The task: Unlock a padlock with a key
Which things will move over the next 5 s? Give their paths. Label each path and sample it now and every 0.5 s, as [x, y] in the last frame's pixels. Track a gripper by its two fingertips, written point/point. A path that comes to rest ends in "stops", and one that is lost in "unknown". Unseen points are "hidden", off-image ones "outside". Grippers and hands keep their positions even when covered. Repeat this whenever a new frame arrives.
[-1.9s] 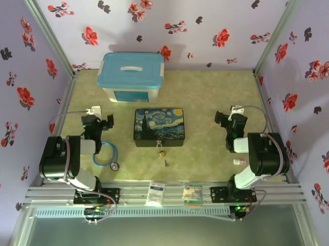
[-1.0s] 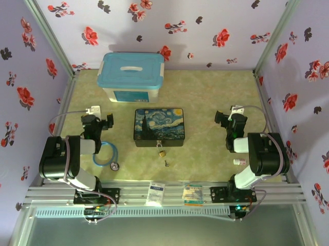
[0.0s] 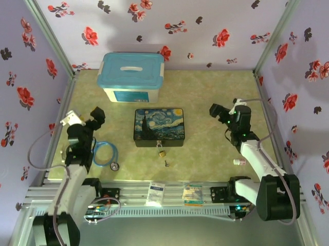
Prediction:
small metal key: [167, 163] [167, 163] [167, 163] hidden hidden hidden hidden [166, 143] [165, 143] [163, 143] [159, 144]
robot's left gripper: [82, 117]/[96, 107] [112, 131]/[125, 124] [130, 146]/[145, 143] [134, 149]/[150, 146] [133, 149]/[149, 146] [135, 150]/[150, 147] [151, 150]/[161, 146] [163, 152]/[165, 141] [163, 144]/[159, 134] [164, 147]/[160, 136] [160, 145]/[156, 137]
robot's right gripper: [214, 106]/[230, 112] [187, 134]/[201, 134] [175, 159]/[184, 156] [164, 163]/[170, 160] [165, 165]/[169, 163] [169, 164]/[169, 164] [171, 153]/[171, 152] [169, 142]/[169, 142] [167, 140]/[168, 140] [166, 138]/[166, 138] [161, 142]/[161, 142]

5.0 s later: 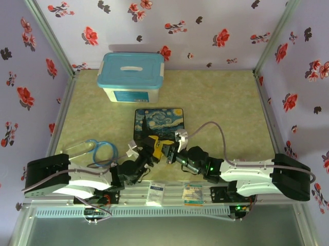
small metal key: [159, 144] [158, 147] [156, 149] [155, 151] [154, 152] [155, 149] [156, 145] [157, 142] [158, 140] stops
robot's left gripper: [160, 145]/[156, 137] [153, 143]/[151, 137] [150, 147]/[149, 139] [150, 149]/[150, 141] [151, 148]/[150, 142] [151, 146]/[151, 143] [151, 145]/[151, 145] [154, 135]/[154, 135] [159, 134]/[159, 134] [155, 132]/[155, 132] [156, 132]/[156, 132]
robot's right gripper: [161, 142]/[161, 142] [160, 143]/[160, 143] [159, 145]/[159, 145] [155, 147]/[155, 147] [154, 149]/[154, 149] [154, 149]/[154, 149] [154, 149]/[157, 147] [164, 141]/[171, 133] [160, 140]/[161, 135] stops

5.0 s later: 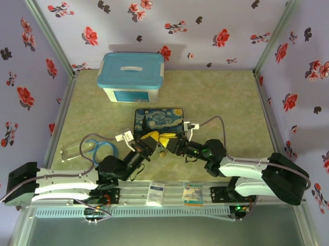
small metal key: [159, 138] [159, 137] [159, 138] hidden [157, 141] hidden [156, 140] [155, 136] stops
robot's left gripper: [156, 132]/[156, 132] [157, 132]/[157, 132] [148, 131]/[153, 132] [154, 135]/[159, 135] [153, 134]/[155, 134] [155, 136]/[155, 136] [153, 135]/[153, 135] [150, 130]/[150, 130] [149, 130]/[149, 130] [149, 130]/[149, 130] [147, 131]/[149, 131]
robot's right gripper: [161, 138]/[160, 135] [160, 137]/[160, 137] [161, 139]/[162, 139] [159, 142]/[159, 142] [159, 142]/[159, 142] [158, 143]/[158, 142] [157, 141]/[158, 137] [156, 137]/[156, 136] [154, 138]/[154, 137] stops

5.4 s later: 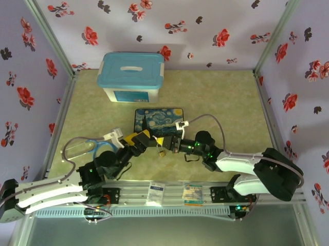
small metal key: [156, 138] [170, 143] [169, 142] [173, 137] [177, 137] [180, 141] [181, 146] [177, 156] [173, 155] [172, 154] [172, 153]
brass padlock: [161, 151] [161, 151] [161, 151] [161, 151] hidden hidden [162, 150] [162, 149] [164, 146] stops
robot's left gripper: [136, 133]/[146, 130] [141, 143]/[158, 140] [148, 147]/[160, 145] [153, 149]/[164, 147] [160, 151]/[169, 150] [164, 151]/[168, 150] [163, 152]/[165, 152] [163, 151]/[165, 151] [166, 149]/[167, 148] stops
robot's right gripper: [158, 139]/[158, 139] [174, 144]/[174, 144] [173, 144]/[173, 144] [175, 138]/[176, 138] [181, 137]/[181, 137] [184, 142]/[184, 142] [184, 147]/[184, 147] [179, 158]/[179, 158] [175, 156]/[175, 156] [175, 155]/[175, 155] [174, 152]/[174, 153]

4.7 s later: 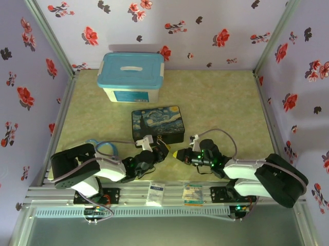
small metal key: [172, 154] [172, 152] [171, 150] [171, 148] [171, 148] [172, 148] [172, 147] [173, 145] [175, 144] [177, 147] [178, 149]
brass padlock: [164, 145] [163, 144] [163, 144] [162, 143] [163, 143] [164, 143] [165, 143] [167, 141] [169, 140] [171, 143] [171, 144]
Starry Night tin box: [158, 126] [158, 126] [158, 125] [157, 125] [158, 125] [158, 125] [159, 124] [159, 124] [161, 123] [164, 124] [165, 124]
robot's left gripper: [166, 146]/[167, 146] [166, 146]/[167, 145] [167, 144]/[168, 144] [166, 144]/[167, 144] [166, 145]/[167, 144] [167, 145]/[168, 144] [168, 145]/[169, 145] [169, 143]/[170, 143] [174, 141]/[174, 140] [175, 145]/[176, 144] [174, 146]/[175, 145]
robot's right gripper: [174, 154]/[174, 154] [173, 152]/[174, 152] [173, 149]/[174, 149] [172, 149]/[172, 149] [173, 150]/[173, 150] [173, 150]/[174, 150] [175, 149]/[175, 149] [173, 146]/[173, 146] [178, 144]/[178, 144] [179, 148]/[179, 148] [178, 149]/[178, 149]

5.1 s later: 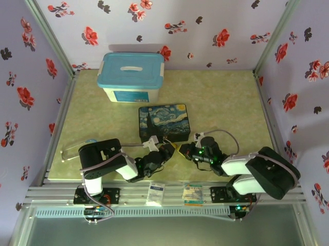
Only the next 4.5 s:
small metal key: [178, 149] [176, 146] [177, 142] [177, 142] [177, 140] [178, 144] [178, 145] [177, 143] [176, 147] [174, 146]
brass padlock: [171, 144] [170, 141] [169, 139] [169, 138] [170, 136] [171, 139] [172, 140] [170, 138] [169, 140] [168, 139]
robot's left gripper: [174, 146]/[174, 145] [173, 143]/[173, 142] [174, 142]/[176, 140] [171, 148]/[173, 146] [166, 149]/[170, 146] [170, 144]/[173, 141] [172, 145]/[172, 145] [168, 149]/[169, 148] [169, 145]/[173, 141] [170, 141]/[172, 138]
robot's right gripper: [177, 149]/[177, 149] [176, 145]/[176, 145] [178, 142]/[178, 142] [177, 141]/[177, 141] [178, 140]/[178, 140] [178, 142]/[178, 143] [178, 144]/[178, 144] [177, 143]/[177, 143] [175, 145]/[175, 146] [175, 146]/[175, 146]

